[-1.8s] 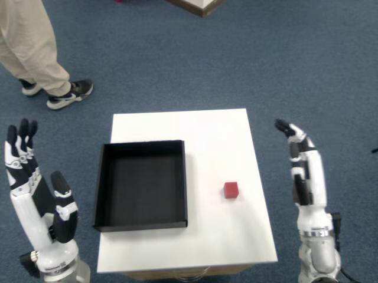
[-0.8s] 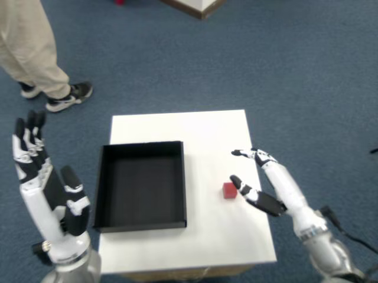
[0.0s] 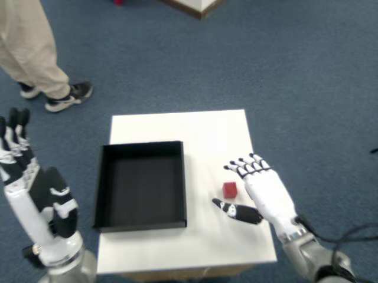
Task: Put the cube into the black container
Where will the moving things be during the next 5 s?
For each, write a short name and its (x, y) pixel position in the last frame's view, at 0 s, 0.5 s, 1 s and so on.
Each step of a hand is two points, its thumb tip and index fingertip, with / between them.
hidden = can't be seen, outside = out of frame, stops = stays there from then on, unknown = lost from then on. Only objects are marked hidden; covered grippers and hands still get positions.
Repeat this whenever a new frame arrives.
left robot hand: (51, 169)/(1, 117) (50, 171)/(2, 119) (48, 173)/(1, 119) (47, 174)/(0, 118) (50, 176)/(1, 118) (54, 176)/(3, 117) (54, 174)/(4, 115) (52, 174)/(3, 116) (51, 175)/(3, 116) (53, 175)/(5, 117) (55, 176)/(8, 118)
right robot hand: (213, 200)/(224, 167) (218, 199)/(230, 168) (223, 199)/(235, 169) (228, 198)/(239, 170) (229, 200)/(241, 173) (227, 204)/(237, 176) (221, 207)/(230, 177) (222, 206)/(229, 179) (225, 207)/(232, 182) (228, 207)/(234, 185) (232, 206)/(240, 195)

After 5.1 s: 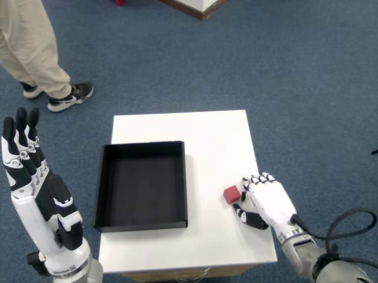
left robot hand: (56, 176)/(9, 118) (59, 176)/(13, 118) (63, 178)/(16, 118) (64, 179)/(16, 119) (63, 179)/(15, 119) (67, 178)/(21, 121) (71, 180)/(26, 123) (74, 181)/(28, 125) (73, 183)/(26, 128) stops
right robot hand: (234, 205)/(242, 199) (231, 206)/(242, 198) (225, 208)/(239, 191) (221, 209)/(236, 189) (217, 209)/(234, 190) (218, 208)/(236, 191) (217, 207)/(235, 191) (216, 206)/(235, 190) (214, 205)/(233, 189) (218, 204)/(233, 191) (221, 203)/(234, 192)

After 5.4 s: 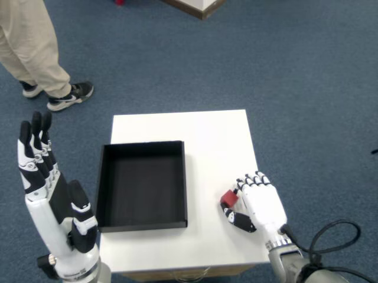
red cube: (229, 199) (225, 192) (205, 170) (189, 158) (179, 154) (166, 156) (154, 174) (140, 184) (126, 172) (120, 160) (123, 159)
left robot hand: (74, 182)/(25, 122) (70, 179)/(20, 121) (62, 169)/(10, 112) (71, 165)/(23, 108) (89, 164)/(46, 108) (104, 168)/(62, 112) (121, 173)/(84, 117) (125, 181)/(89, 124) (113, 188)/(75, 129) (100, 189)/(63, 129) (48, 181)/(13, 126)
right robot hand: (222, 203)/(235, 192) (218, 198)/(231, 185) (198, 177)/(211, 161) (183, 166)/(196, 148) (173, 163)/(184, 142) (160, 166)/(170, 143) (151, 186)/(155, 162) (138, 196)/(141, 173) (126, 193)/(131, 164) (128, 187)/(133, 152) (166, 155)/(173, 123)

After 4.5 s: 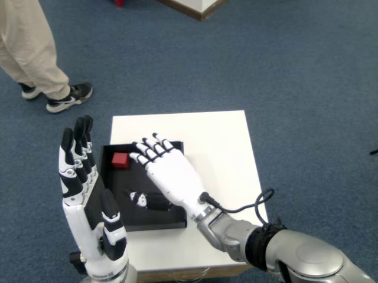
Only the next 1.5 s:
left robot hand: (106, 190)/(68, 129) (49, 182)/(14, 126) (39, 178)/(0, 121) (47, 170)/(4, 121)
right robot hand: (125, 190)/(129, 155) (152, 157)/(162, 124) (288, 134)/(272, 112) (302, 165)/(290, 119)

